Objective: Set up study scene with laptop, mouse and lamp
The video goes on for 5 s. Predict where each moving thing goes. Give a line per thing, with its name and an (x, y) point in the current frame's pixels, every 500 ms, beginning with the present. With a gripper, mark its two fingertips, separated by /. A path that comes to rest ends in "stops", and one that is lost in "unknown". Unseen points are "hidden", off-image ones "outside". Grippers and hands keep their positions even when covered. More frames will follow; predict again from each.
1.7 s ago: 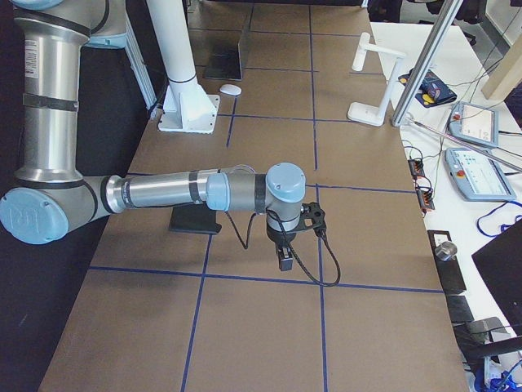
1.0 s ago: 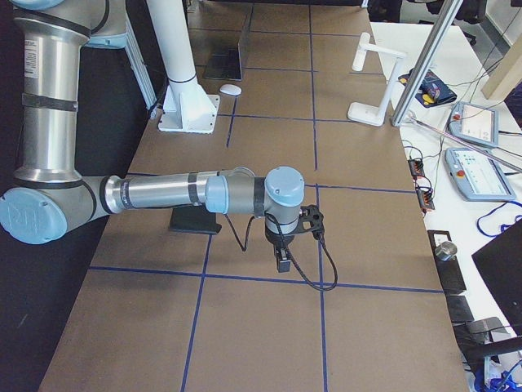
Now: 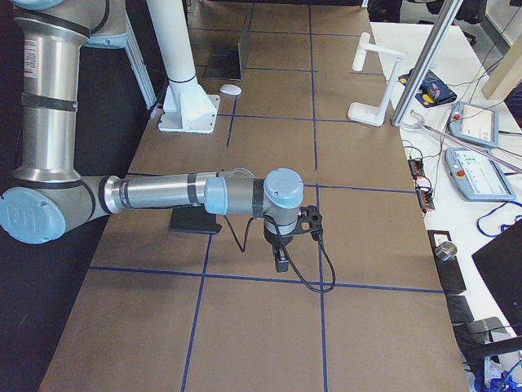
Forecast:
grey laptop: (229, 56) (229, 56) (229, 56) (229, 56) (229, 56) (229, 56) (229, 56) (229, 56) (230, 56) (236, 56) (255, 62)
robot's left gripper: outside outside/(274, 3) (257, 6)/(265, 11) (246, 11)/(259, 16) (239, 19)/(254, 24) (238, 22)/(253, 26) (237, 26)/(250, 29) (239, 29)/(247, 31) (243, 30)/(244, 31) (252, 26)/(253, 27) (271, 29)/(272, 29)
robot's right gripper: (274, 239)/(280, 267) (274, 234)/(280, 262) (274, 234)/(279, 263) (275, 231)/(280, 259) (275, 223)/(282, 251) (274, 219)/(280, 246) (272, 218)/(279, 245) (272, 217)/(279, 244) (270, 217)/(277, 244) stops

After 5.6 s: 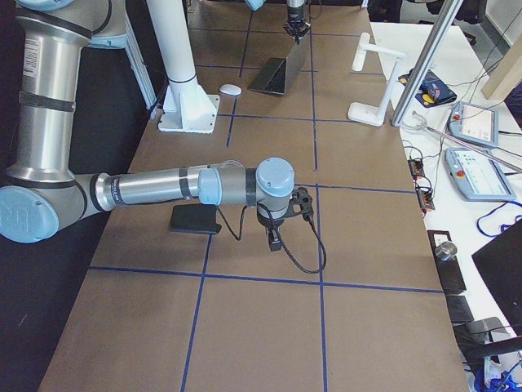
grey laptop: (280, 71) (285, 87) (289, 103) (299, 106) (309, 108) stops
robot's left gripper: (298, 44)/(299, 44) (304, 58)/(305, 58) (308, 75)/(309, 75) (317, 82)/(318, 82) (327, 75)/(328, 75) (328, 79)/(332, 79) (317, 73)/(337, 71) (299, 65)/(318, 65) (272, 67)/(289, 70) (255, 73)/(267, 78) (249, 67)/(259, 72)
robot's right gripper: (266, 218)/(273, 245) (266, 217)/(272, 245) (266, 217)/(272, 244) (266, 217)/(272, 244) (266, 216)/(273, 243) (266, 216)/(272, 243) (266, 212)/(273, 239) (267, 196)/(266, 221) (244, 195)/(238, 219) (232, 201)/(225, 223) (224, 207)/(217, 228)

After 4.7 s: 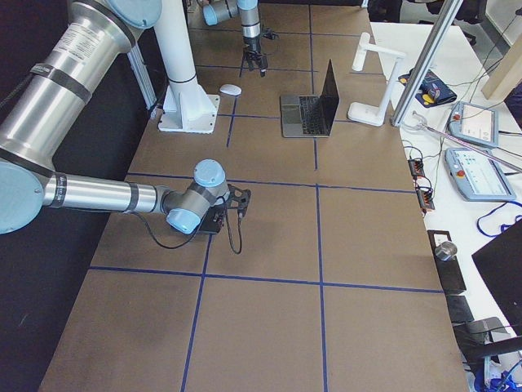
black mouse pad: (194, 218) (193, 218) (192, 219) (198, 213) (219, 194) (243, 175) (277, 159) (305, 155) stops
robot's left gripper: (251, 70)/(261, 75) (249, 65)/(258, 70) (248, 63)/(258, 68) (248, 63)/(258, 67) (248, 61)/(257, 66) (248, 60)/(256, 66) (248, 58)/(255, 64) (243, 60)/(244, 69) (239, 70)/(234, 80) (240, 82)/(233, 91) (240, 81)/(232, 90)
robot's right gripper: (229, 204)/(222, 225) (221, 212)/(213, 232) (217, 218)/(210, 235) (216, 225)/(215, 227) (241, 202)/(241, 203) (281, 168)/(281, 168) (316, 158)/(316, 158) (327, 155)/(324, 162) (338, 151)/(331, 169) (338, 160)/(332, 180) (338, 161)/(332, 181)

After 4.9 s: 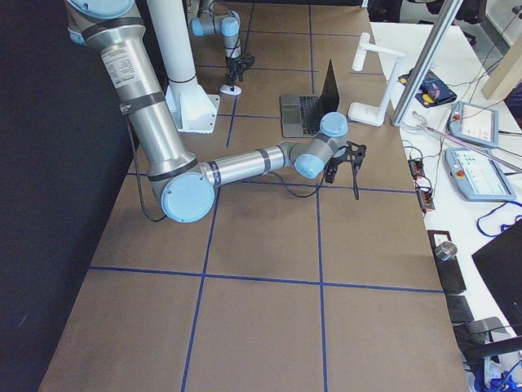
white computer mouse: (231, 90) (231, 90) (231, 90) (231, 90) (231, 89) (235, 91) (250, 101) (268, 116) (287, 135) hidden hidden
robot's left gripper: (240, 81)/(232, 90) (237, 83)/(229, 92) (234, 84)/(226, 93) (234, 84)/(226, 93) (233, 86)/(227, 92) (237, 87)/(232, 92) (251, 95)/(246, 101) (269, 110)/(266, 117) (288, 132)/(286, 140) (298, 141)/(298, 149) (303, 144)/(303, 152)

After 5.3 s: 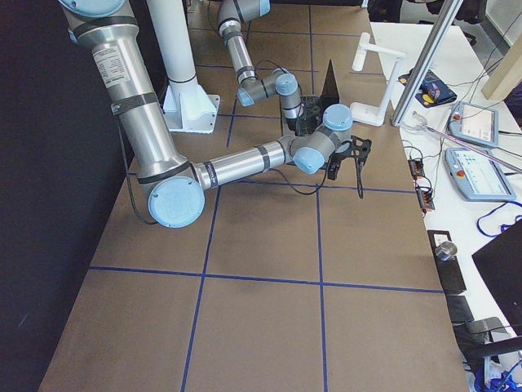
robot's left gripper: (304, 145)/(304, 153) (305, 142)/(305, 154) (307, 140)/(308, 152) (304, 130)/(305, 140) (298, 101)/(298, 107) (299, 74)/(298, 80) (302, 54)/(299, 61) (306, 26)/(300, 33) outside/(299, 3) outside outside
robot's right gripper: (341, 156)/(334, 177) (338, 152)/(331, 173) (337, 149)/(331, 170) (346, 159)/(340, 181) (353, 171)/(350, 195) (332, 201)/(333, 227) (322, 211)/(323, 238) (318, 216)/(320, 242) (316, 220)/(316, 246) (311, 219)/(311, 246) (300, 223)/(304, 249)

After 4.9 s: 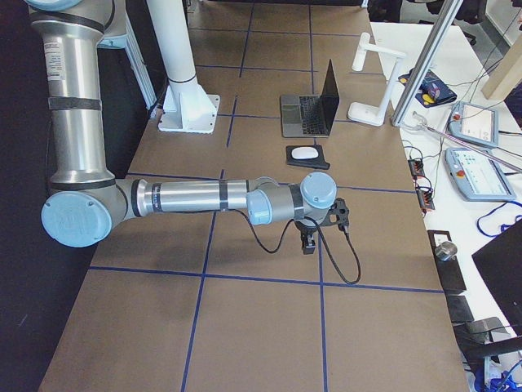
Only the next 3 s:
robot's right gripper: (302, 221)/(306, 247) (295, 229)/(301, 256) (297, 233)/(302, 260) stops

